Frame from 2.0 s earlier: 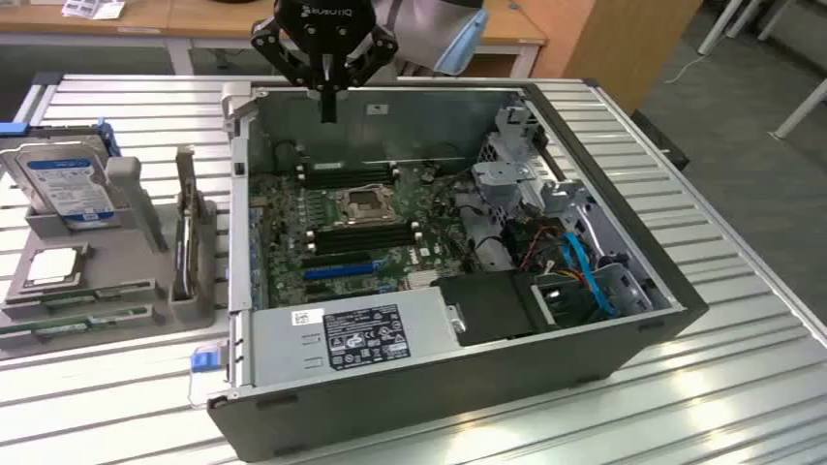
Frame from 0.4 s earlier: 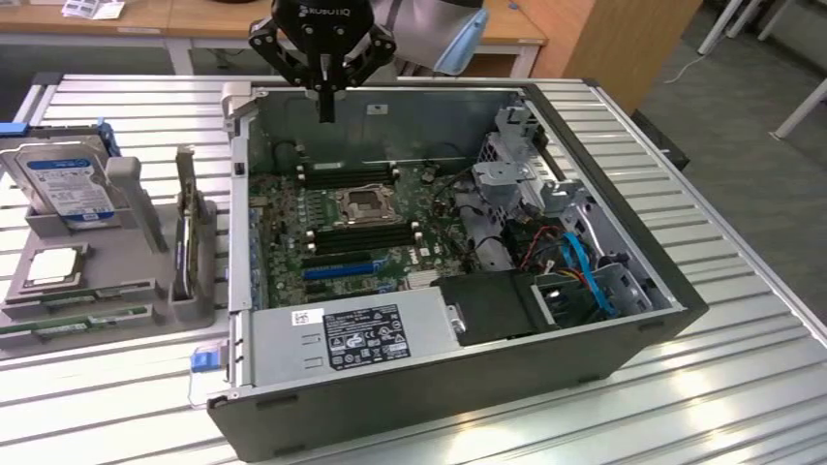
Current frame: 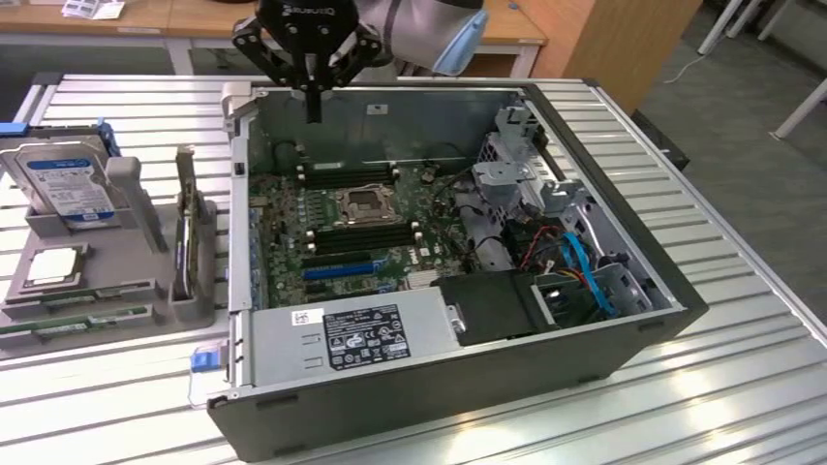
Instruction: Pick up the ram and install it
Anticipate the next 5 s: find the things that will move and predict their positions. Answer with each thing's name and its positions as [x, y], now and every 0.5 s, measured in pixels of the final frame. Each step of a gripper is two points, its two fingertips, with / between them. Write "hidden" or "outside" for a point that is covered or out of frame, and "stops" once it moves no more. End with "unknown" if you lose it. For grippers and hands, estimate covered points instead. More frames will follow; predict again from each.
gripper: [313, 117]/[312, 117] [290, 117]/[289, 117] [267, 118]/[266, 118] [242, 119]/[242, 119] [220, 119]/[219, 119] [195, 120]/[194, 120] [169, 120]/[168, 120] [142, 121]/[141, 121] [114, 122]/[113, 122] [86, 122]/[85, 122] [56, 123]/[55, 123]

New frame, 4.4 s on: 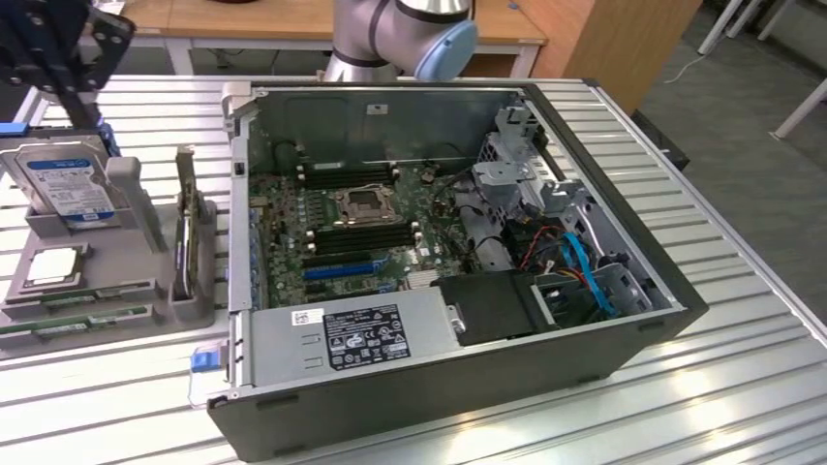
gripper: [92, 122]/[91, 122] [62, 123]/[61, 123] [32, 123]/[31, 123] [29, 123]/[28, 123] [29, 123]/[28, 123] [29, 123]/[28, 123] [29, 124]/[28, 124] [28, 124]/[27, 124] [28, 125]/[27, 125] [25, 127]/[24, 127] [22, 129]/[21, 129]

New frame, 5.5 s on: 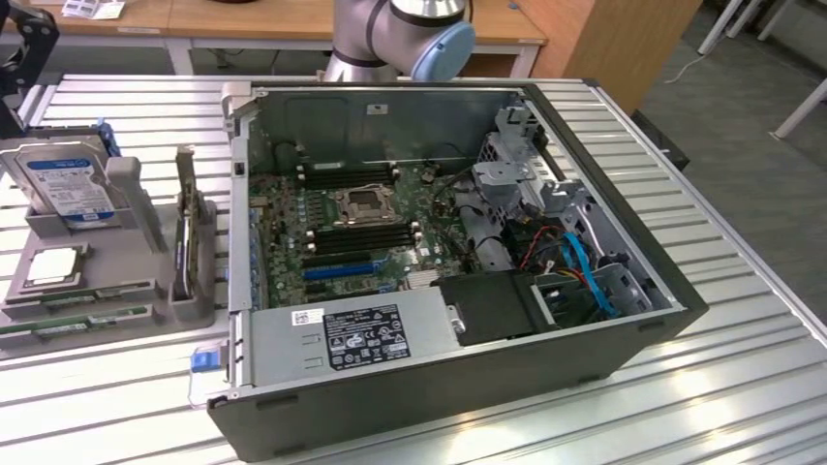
gripper: [20, 130]/[19, 130] [18, 131]/[18, 131] [17, 133]/[16, 133] [16, 134]/[14, 134] [19, 135]/[9, 138] [23, 135]/[3, 141] [22, 136]/[2, 143] [22, 138]/[2, 145] stops

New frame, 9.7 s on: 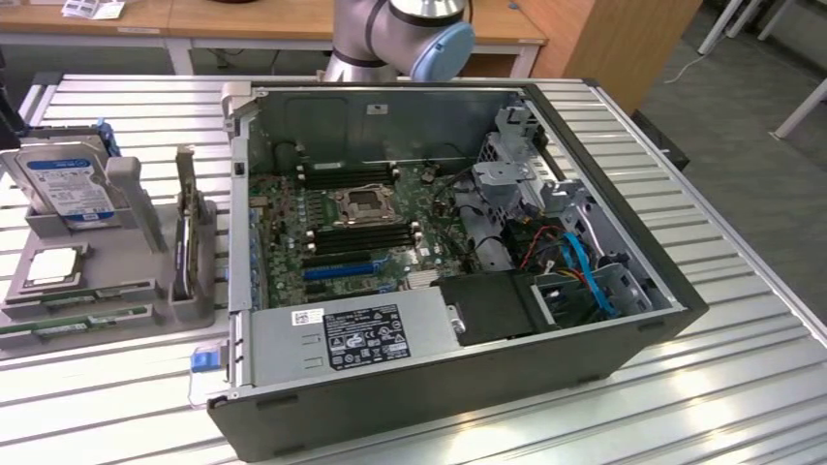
gripper: [17, 130]/[11, 145] [10, 141]/[5, 157] [4, 153]/outside outside [5, 173]/outside [11, 181]/[5, 199] [17, 189]/[11, 207] [23, 196]/[17, 214] [28, 203]/[23, 221] [33, 210]/[28, 228] [38, 217]/[34, 235]

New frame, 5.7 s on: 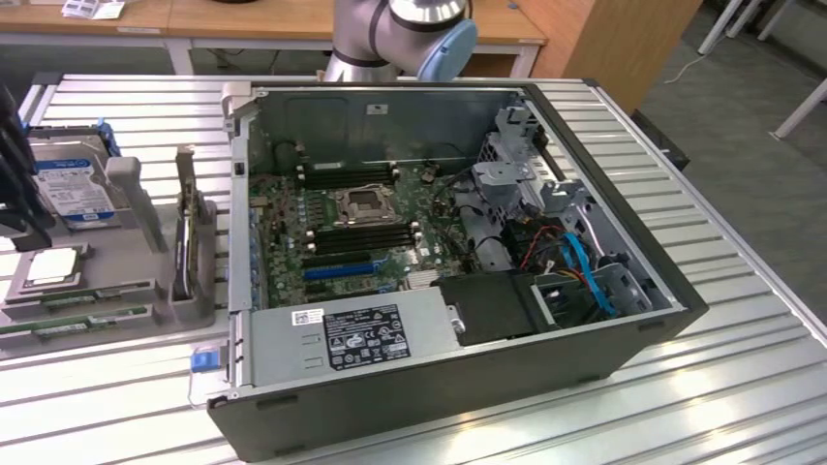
gripper: [45, 226]/[41, 244] [49, 232]/[45, 250] [54, 238]/[50, 256] [58, 244]/[54, 261] [62, 250]/[59, 267] [65, 257]/[62, 274] [65, 269]/[62, 287] [53, 277]/[49, 294] [47, 284]/[42, 302] [47, 300]/[43, 318] [49, 303]/[45, 321]

